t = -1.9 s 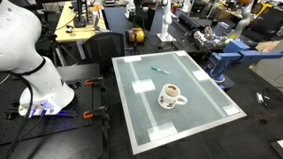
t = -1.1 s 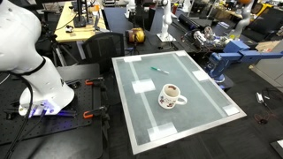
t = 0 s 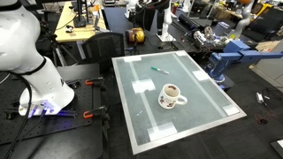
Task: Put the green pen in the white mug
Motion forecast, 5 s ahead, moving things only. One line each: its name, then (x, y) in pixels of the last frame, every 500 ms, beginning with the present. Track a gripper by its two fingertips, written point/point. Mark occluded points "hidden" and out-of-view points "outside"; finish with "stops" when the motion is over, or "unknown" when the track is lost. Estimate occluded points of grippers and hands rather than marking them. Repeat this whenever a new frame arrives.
gripper: (161, 35)/(161, 27) (161, 44)/(162, 37) (162, 54)/(164, 46) (161, 56)/(163, 48) (161, 58)/(163, 51) (161, 62)/(162, 55) (159, 67)/(161, 60) (157, 69)/(160, 62) (156, 72)/(159, 65) (157, 71)/(158, 69) (157, 70)/(158, 69)

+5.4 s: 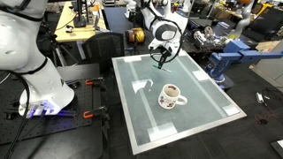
green pen: (162, 69) (167, 61) (171, 61) (175, 63) (176, 64) (180, 66) (184, 70) (186, 73) (185, 77) (186, 81) (183, 83)
gripper: (160, 68)/(160, 67) (164, 61)/(165, 60) (170, 59)/(170, 58) (172, 62)/(173, 62) (172, 63)/(173, 63) (176, 66)/(178, 65) (181, 69)/(183, 69) (182, 75)/(185, 75) (182, 78)/(184, 78) (183, 82)/(186, 82) (180, 84)/(183, 85)

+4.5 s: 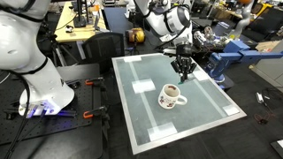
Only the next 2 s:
green pen: (187, 81) (183, 83) (179, 85) (172, 93) (170, 96)
gripper: (183, 81)/(186, 81) (180, 84)/(183, 85) (175, 86)/(178, 86) (169, 85)/(178, 87) (169, 80)/(186, 84)

